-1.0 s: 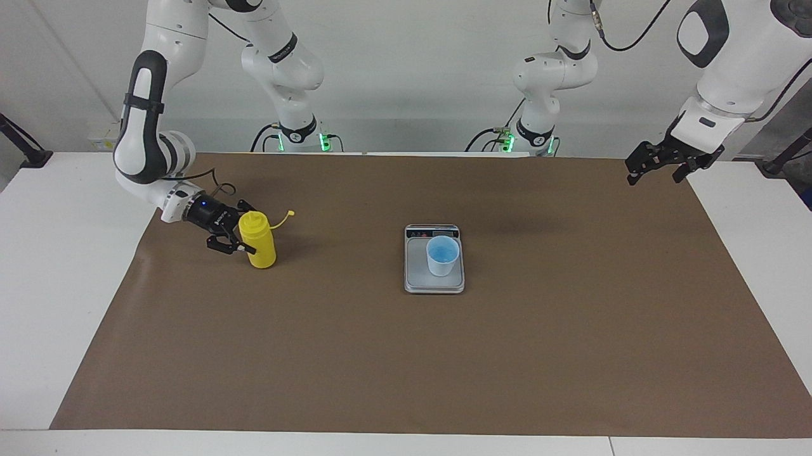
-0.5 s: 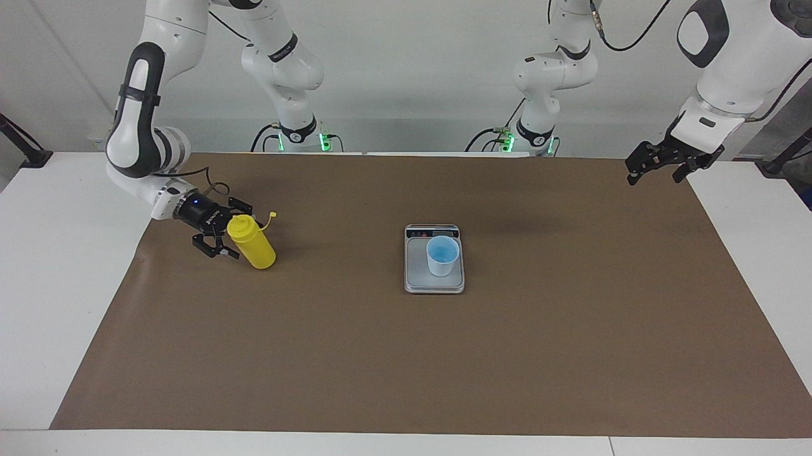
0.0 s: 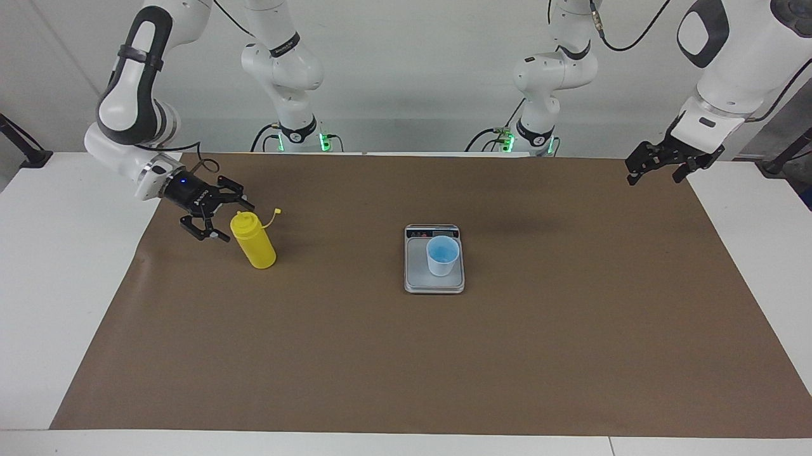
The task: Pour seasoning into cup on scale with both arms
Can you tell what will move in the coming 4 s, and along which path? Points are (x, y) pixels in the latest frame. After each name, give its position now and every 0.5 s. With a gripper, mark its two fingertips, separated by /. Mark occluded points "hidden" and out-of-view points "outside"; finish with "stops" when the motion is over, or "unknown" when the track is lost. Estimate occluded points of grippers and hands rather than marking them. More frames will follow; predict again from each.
robot's right gripper: (232, 239)/(254, 211) (227, 225)/(250, 196) (211, 208)/(241, 178) (186, 194)/(229, 176) (172, 188)/(220, 184) (158, 173)/(205, 175) (157, 166)/(203, 171) stops

